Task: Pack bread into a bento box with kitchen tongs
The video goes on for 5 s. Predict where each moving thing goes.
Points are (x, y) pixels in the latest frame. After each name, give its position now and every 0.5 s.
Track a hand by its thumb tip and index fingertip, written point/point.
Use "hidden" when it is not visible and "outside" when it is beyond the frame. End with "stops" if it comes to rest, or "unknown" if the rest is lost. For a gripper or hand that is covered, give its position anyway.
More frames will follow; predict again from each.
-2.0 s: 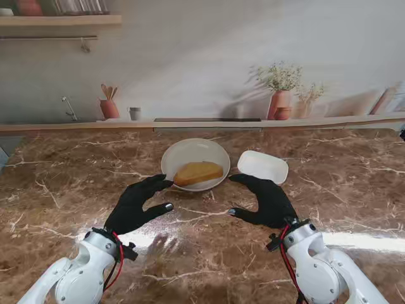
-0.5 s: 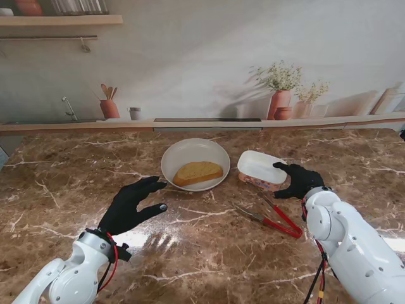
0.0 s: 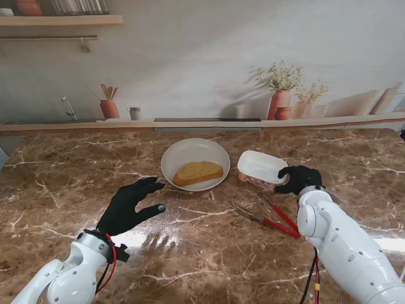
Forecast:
white bento box: (263, 170) (268, 165) (258, 160) (208, 210) (193, 230) (191, 239) stops
right robot hand: (275, 189)/(279, 177) (275, 184)/(280, 175) (269, 183)/(273, 175) (230, 231)/(231, 223) (218, 248)/(217, 241) (215, 255)/(212, 239) (220, 248)/(217, 223) (259, 235)/(261, 203) (267, 237)/(274, 204) (266, 230)/(275, 204) (264, 226)/(271, 201)

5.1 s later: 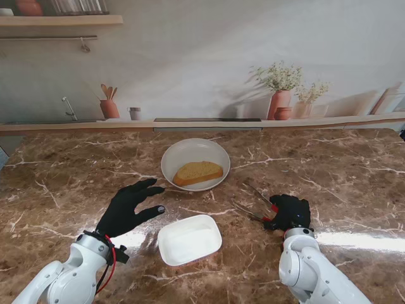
red-handled kitchen tongs: (269, 212) (269, 211) (268, 210) (268, 208) (267, 205) (263, 196) (253, 179) (244, 175) (242, 174) (237, 172) (236, 172)
right robot hand: (264, 225)/(271, 201) (265, 223)/(271, 203) (265, 221)/(270, 201) (263, 218)/(268, 198) (261, 215)/(267, 196) (258, 207)/(262, 187) (250, 190)/(254, 170) (243, 187)/(244, 167) (241, 185)/(241, 164) (238, 184)/(238, 162) (236, 185)/(237, 163)

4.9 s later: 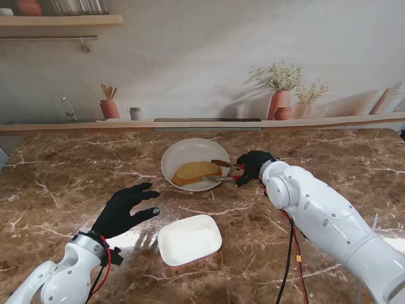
red-handled kitchen tongs: (236, 172) (233, 172) (231, 173) (230, 172) (230, 170) (232, 165) (244, 173) (261, 202) (263, 219) (255, 225) (250, 225)
slice of bread: (197, 173) (195, 172) (194, 173) (194, 169) (193, 168) (192, 159) (199, 163) (213, 194) (214, 214) (206, 223) (202, 225)
right robot hand: (236, 185)/(237, 163) (234, 187)/(235, 164) (231, 187)/(232, 165) (228, 184)/(232, 165) (228, 182)/(232, 163) (230, 177)/(235, 160) (243, 187)/(249, 167) (261, 218)/(267, 194) (265, 235)/(267, 208) (258, 240)/(259, 213) (254, 239)/(253, 211)

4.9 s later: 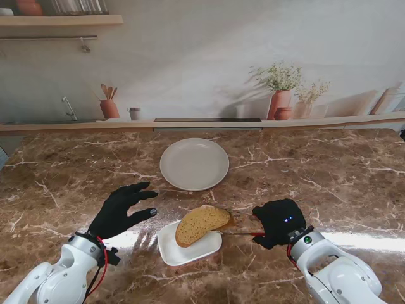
red-handled kitchen tongs: (251, 225) (250, 223) (248, 223) (245, 224) (246, 223) (256, 218) (269, 205) (281, 199) (287, 200) stops
slice of bread: (202, 225) (202, 226) (201, 228) (199, 231) (198, 234) (200, 236) stops
right robot hand: (254, 239)/(254, 212) (253, 238)/(252, 210) (252, 237)/(249, 209) (249, 238)/(247, 210) (248, 239)/(247, 209) (256, 235)/(257, 204) (266, 222)/(273, 195) (273, 215)/(285, 191) stops

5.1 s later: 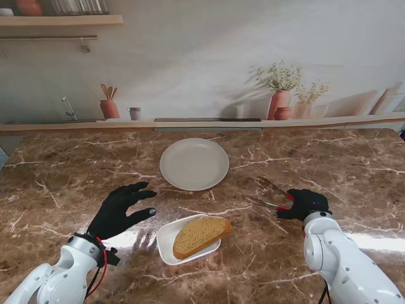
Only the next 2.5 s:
left robot hand: (156, 211)/(156, 193) (156, 211)/(156, 193) (159, 210)/(159, 192) (163, 206)/(164, 187) (166, 204)/(168, 184) (166, 205)/(167, 185)
right robot hand: (277, 214)/(287, 192) (277, 212)/(289, 186) (266, 207)/(274, 177) (247, 208)/(250, 177) (234, 209)/(236, 178) (235, 210)/(237, 179)

